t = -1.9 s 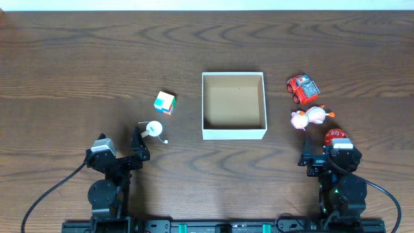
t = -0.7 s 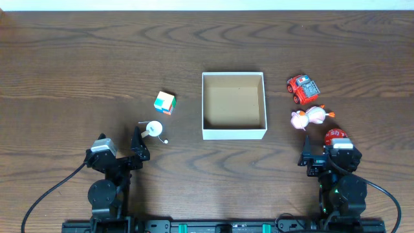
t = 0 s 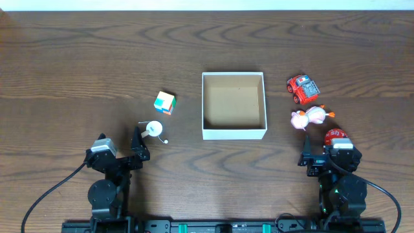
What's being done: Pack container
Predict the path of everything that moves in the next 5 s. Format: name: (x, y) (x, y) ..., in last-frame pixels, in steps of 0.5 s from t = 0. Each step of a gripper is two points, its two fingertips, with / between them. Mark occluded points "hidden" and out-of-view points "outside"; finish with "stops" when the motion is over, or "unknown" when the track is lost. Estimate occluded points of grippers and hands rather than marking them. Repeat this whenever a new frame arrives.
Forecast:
red toy fire truck: (303, 89) (303, 89) (303, 89) (303, 89) (303, 89) (303, 89) (303, 89) (302, 89) (305, 85) (311, 58) (264, 49)
robot's right gripper: (306, 136)/(342, 137) (309, 136)/(346, 139) (316, 128)/(353, 132) (331, 90)/(374, 88) (324, 78)/(360, 72) (305, 77)/(333, 64) (293, 91)/(318, 80) (296, 93)/(310, 87) (301, 93)/(313, 88) (307, 62)/(320, 55) (262, 57)/(274, 45)

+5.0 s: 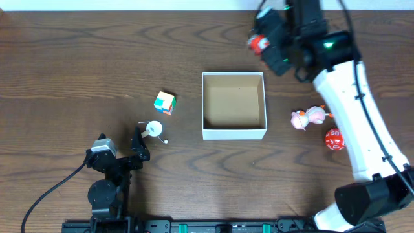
red toy fire truck: (264, 49) (239, 66) (239, 81) (239, 87) (239, 95) (241, 88) (243, 86) (243, 88) stops
robot's right gripper: (262, 57)/(274, 45) (240, 74)/(250, 62) (242, 86)/(249, 74) (240, 93)/(246, 80) (240, 99)/(244, 87) (243, 91)/(246, 78) (243, 91)/(246, 79) (243, 94)/(246, 82) (246, 97)/(249, 85) (245, 100)/(250, 80) (237, 79)/(249, 57)

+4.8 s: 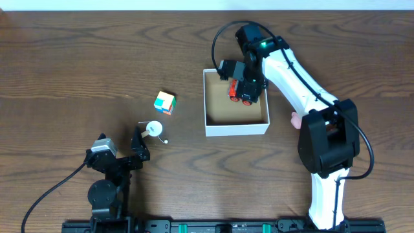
pink toy duck: (310, 117) (310, 117) (310, 117) (310, 117) (301, 84) (293, 50) (251, 70) (239, 87) (240, 92) (244, 99) (250, 108)
robot's right gripper: (243, 97)/(250, 75) (249, 58)/(272, 41) (302, 84)/(331, 93) (297, 112)/(315, 129) (297, 117)/(297, 117) (289, 58)/(290, 58) (251, 83)/(251, 83) (251, 88)/(251, 88) (250, 93)/(250, 93) (254, 99)/(254, 95) (253, 110)/(254, 83)

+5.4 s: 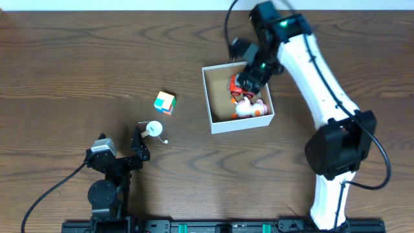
red ball-shaped die with white letters: hidden (336, 139) (336, 139) (336, 139) (336, 139) (336, 139) (335, 140) (337, 142) (330, 133) (295, 88) (256, 65)
robot's right gripper: (245, 87)/(263, 66) (300, 76)/(333, 77) (337, 77)/(374, 88) (356, 90)/(398, 106) (341, 118)/(375, 135) (326, 129)/(356, 144) (331, 132)/(354, 144) (328, 135)/(352, 146) (338, 139)/(339, 140) (323, 77)/(326, 77) (246, 64)/(248, 61)

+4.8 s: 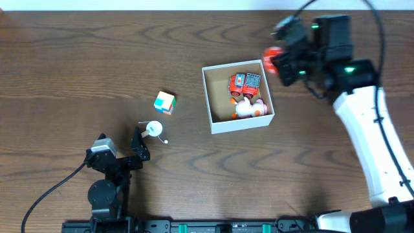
red ball-shaped die with white letters: (274, 60) (237, 74) (234, 93) (229, 97) (224, 101) (218, 108) hidden hidden (216, 118) stops
robot's right gripper: (269, 59)/(271, 57) (234, 79)/(237, 76) (232, 95)/(234, 92) (229, 96)/(231, 93) (222, 102)/(223, 99) (216, 109)/(217, 106) (208, 121)/(219, 101) (211, 110)/(225, 89) (294, 47)/(329, 39) (319, 47)/(356, 44) (320, 47)/(357, 44)

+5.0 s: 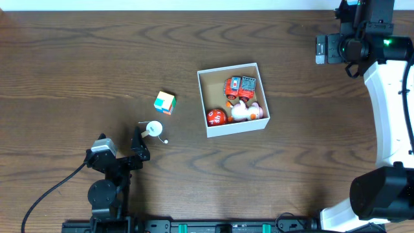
robot's left gripper: (105, 134)/(137, 128) (104, 134)/(136, 128) (100, 126)/(134, 120) (108, 50)/(146, 52) (148, 65)/(175, 80) (149, 76)/(177, 85) (148, 85)/(175, 92) (148, 92)/(175, 97) (149, 96)/(176, 101) (154, 98)/(180, 106) (157, 102)/(177, 108)

